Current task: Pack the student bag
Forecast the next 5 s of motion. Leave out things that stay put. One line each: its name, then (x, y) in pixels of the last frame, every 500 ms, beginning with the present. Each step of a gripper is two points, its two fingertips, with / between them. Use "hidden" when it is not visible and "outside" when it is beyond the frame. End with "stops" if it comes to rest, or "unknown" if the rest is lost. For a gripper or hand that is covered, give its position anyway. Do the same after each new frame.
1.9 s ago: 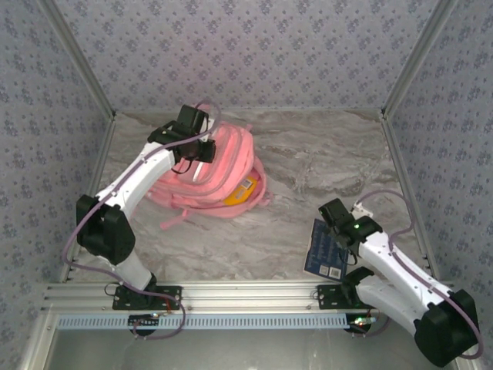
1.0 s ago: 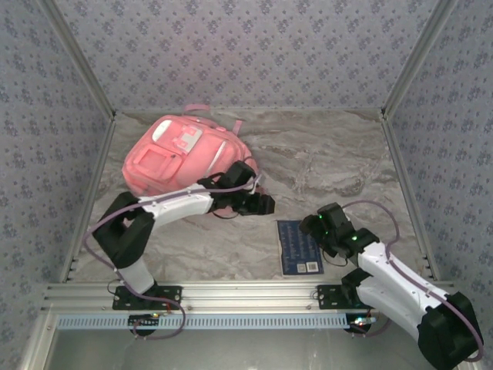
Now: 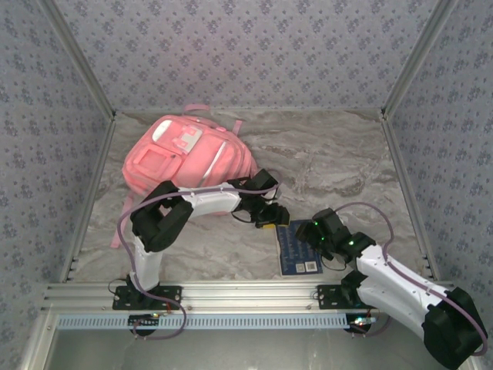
dark blue book: (300, 247) (298, 247) (296, 246) (289, 241) (289, 241) (286, 235) (282, 227) (277, 219) (272, 214) (261, 188) (260, 179)
robot's left gripper: (274, 227)/(287, 225) (284, 226)/(290, 224) (288, 227)/(288, 227) (285, 221)/(285, 222) (282, 221)/(282, 221) (273, 214)/(280, 216) (260, 214)/(268, 216) (264, 209)/(268, 212) (264, 210)/(264, 211) (249, 184)/(249, 184) (251, 180)/(252, 180)
robot's right gripper: (300, 234)/(317, 245) (300, 235)/(317, 245) (300, 234)/(316, 244) (296, 227)/(312, 232) (286, 230)/(297, 231) (289, 228)/(290, 228) (282, 214)/(283, 214) (280, 205)/(280, 205) (279, 204)/(279, 201) (280, 201)/(282, 198) (269, 196)/(270, 194)

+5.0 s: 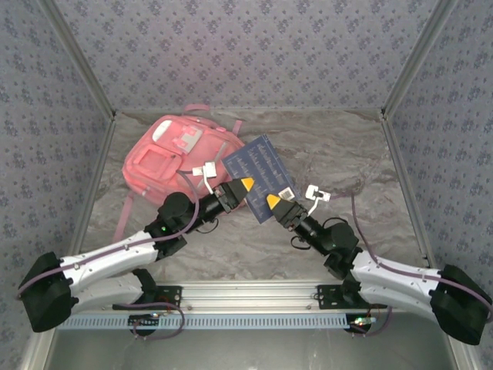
pink backpack: (191, 166) (191, 166) (191, 166) (191, 166) (191, 166) (193, 166) (216, 177) (229, 186) stops
dark blue book: (260, 179) (272, 183) (287, 198) (296, 208) (294, 211) (299, 210) (290, 205) (276, 200) hidden hidden hidden
robot's left gripper: (251, 180)/(252, 180) (242, 180)/(251, 180) (202, 167)/(218, 167) (210, 173)/(220, 172) (215, 172)/(222, 172) (218, 168)/(218, 168) (224, 151)/(224, 151) (233, 155)/(233, 155) stops
robot's right gripper: (269, 196)/(270, 195) (282, 196)/(282, 196) (301, 210)/(303, 211) (303, 216)/(305, 216) (302, 218)/(303, 218) (305, 218)/(307, 219) (303, 211)/(304, 211) (285, 204)/(285, 205) (262, 200)/(262, 201) (230, 179)/(238, 185) (262, 188)/(273, 193)

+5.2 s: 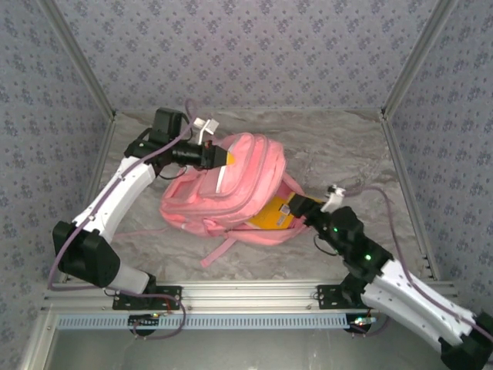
robot's left gripper: (234, 161)/(234, 161) (262, 186)/(262, 186) (268, 170)/(269, 170) (238, 168)/(248, 163) (196, 182)/(209, 176) (186, 187)/(197, 179) (188, 187)/(199, 179) (186, 187)/(197, 179) (186, 205)/(197, 196) (192, 235)/(201, 225) (195, 225)/(196, 224)
robot's right gripper: (291, 194)/(303, 198) (306, 211)/(313, 211) (271, 236)/(277, 233) (257, 245)/(268, 241) (245, 238)/(258, 236) (243, 241)/(256, 240) (245, 240)/(254, 240) (249, 237)/(251, 237) (250, 240)/(251, 240) (242, 242)/(243, 242) (244, 242)/(246, 242)

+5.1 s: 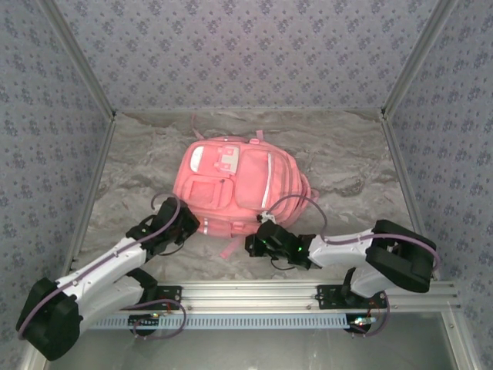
robot's left gripper: (195, 221)/(195, 221) (191, 219)/(191, 219) (186, 218)/(186, 218) stops
robot's right gripper: (247, 242)/(248, 242) (259, 241)/(260, 241) (271, 241)/(271, 240) (255, 246)/(266, 245) (245, 243)/(255, 247) (243, 237)/(245, 240) (246, 237)/(249, 240) (248, 236)/(250, 239) (254, 239)/(254, 239) (258, 234)/(258, 234) (268, 239)/(268, 239)

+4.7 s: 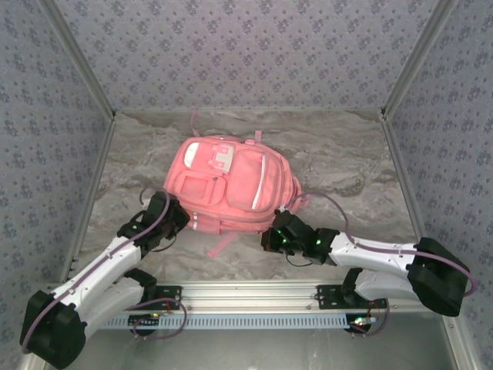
robot's right gripper: (263, 240)/(263, 240) (273, 238)/(273, 238) (283, 236)/(283, 236) (284, 235)/(288, 236) (289, 231)/(295, 234) (283, 226)/(290, 231) (279, 223)/(284, 227) (277, 222)/(280, 224) (277, 221)/(277, 222) (286, 219)/(286, 219) (286, 220)/(286, 220)

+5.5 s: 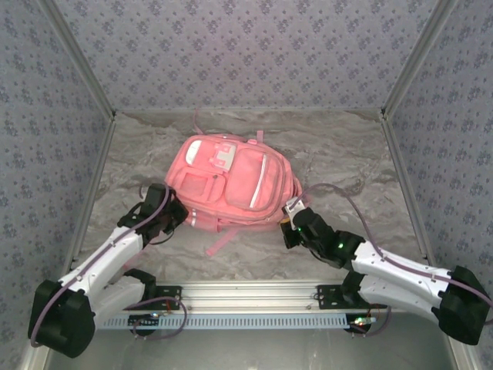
pink backpack: (233, 183) (238, 180) (250, 175) (247, 176) stops
robot's left gripper: (183, 211)/(183, 211) (185, 203)/(185, 203) (183, 178)/(193, 169) (204, 220)/(212, 211) (222, 222)/(228, 215) (228, 220)/(233, 216) (230, 222)/(234, 218) (231, 220)/(232, 219) (230, 219)/(231, 219) (212, 206)/(213, 206) (220, 224)/(227, 217)
robot's right gripper: (284, 222)/(284, 222) (289, 219)/(289, 219) (263, 232)/(263, 232) (248, 232)/(248, 232) (247, 233)/(248, 233) (247, 233)/(247, 233) (247, 232)/(248, 232) (252, 233)/(252, 233) (269, 233)/(269, 233) (260, 234)/(260, 234) (249, 235)/(249, 234)

